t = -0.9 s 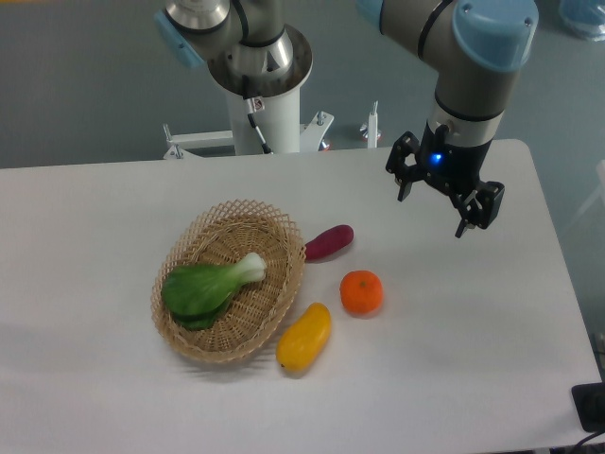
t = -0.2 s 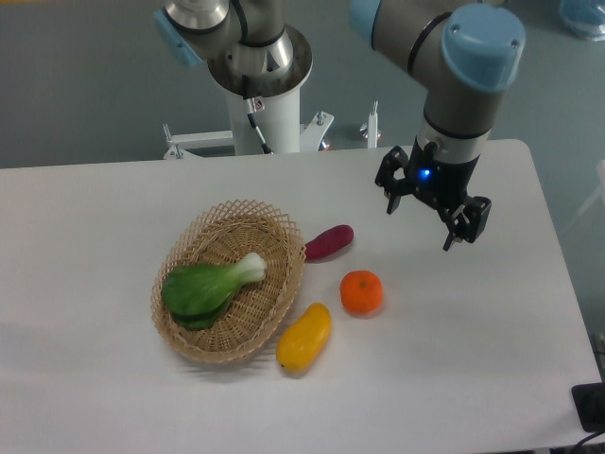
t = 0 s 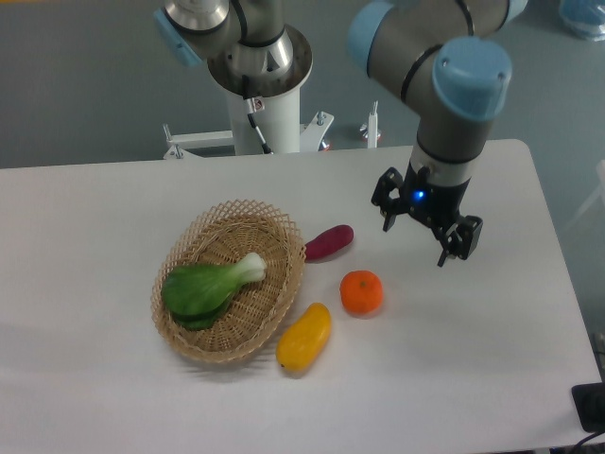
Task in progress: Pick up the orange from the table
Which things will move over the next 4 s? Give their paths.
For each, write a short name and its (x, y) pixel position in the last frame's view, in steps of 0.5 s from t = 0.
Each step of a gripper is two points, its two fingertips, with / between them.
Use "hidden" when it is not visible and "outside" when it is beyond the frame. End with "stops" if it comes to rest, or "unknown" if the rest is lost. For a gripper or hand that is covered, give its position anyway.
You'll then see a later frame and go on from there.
orange: (361, 292) (361, 292) (361, 292) (361, 292) (361, 292) (361, 292) (371, 291) (406, 278) (427, 253)
gripper: (443, 257)/(392, 226) (411, 286)/(367, 255) (395, 295)/(355, 264) (384, 298)/(346, 267) (379, 303)/(342, 271) (375, 301)/(349, 280) (378, 301)/(354, 282) (422, 285)/(392, 264) (449, 257)/(417, 233)

